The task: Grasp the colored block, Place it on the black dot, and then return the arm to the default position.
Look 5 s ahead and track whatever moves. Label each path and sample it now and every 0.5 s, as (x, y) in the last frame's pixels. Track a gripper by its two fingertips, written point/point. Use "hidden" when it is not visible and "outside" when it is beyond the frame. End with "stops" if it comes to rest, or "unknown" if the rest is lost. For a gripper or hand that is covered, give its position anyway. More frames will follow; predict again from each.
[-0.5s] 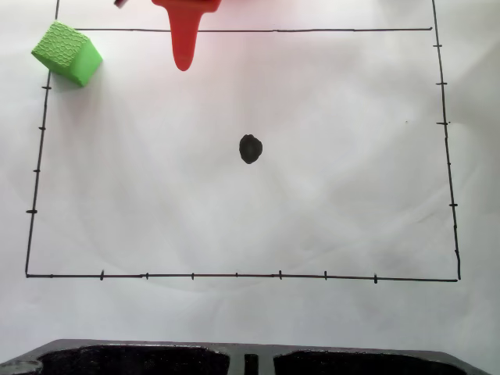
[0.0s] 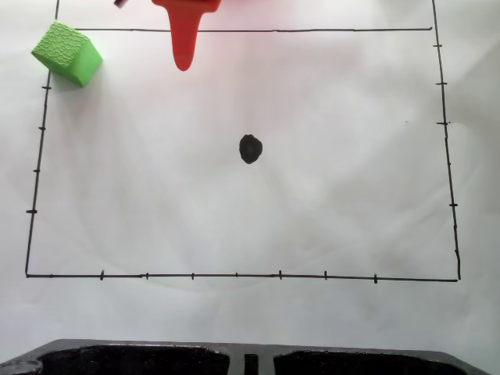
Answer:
green block: (67, 53) (67, 53) (67, 53) (67, 53) (67, 53) (67, 53) (67, 53) (68, 52) (70, 49) (76, 62) (143, 110)
orange robot gripper: (184, 70)/(186, 56) outside outside outside outside (26, 77)/(76, 17) (40, 85)/(82, 25) (52, 84)/(84, 32) (59, 72)/(82, 32) (66, 85)/(88, 43) (141, 136)/(148, 91)

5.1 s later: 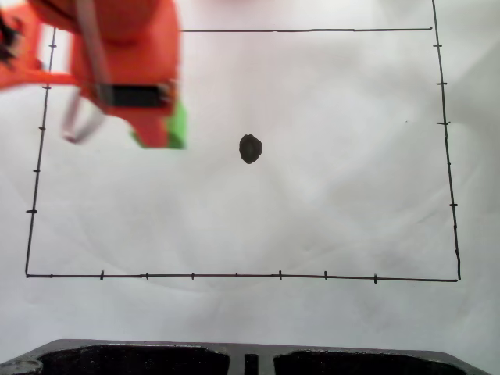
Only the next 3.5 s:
green block: (156, 120) (213, 131) (248, 138) stops
orange robot gripper: (156, 146)/(159, 100) (218, 157)/(213, 112) (257, 166)/(246, 119) (258, 179)/(248, 118) (240, 149)/(234, 92) (198, 34)/(200, 29) (180, 57)/(183, 47) (199, 79)/(201, 66)

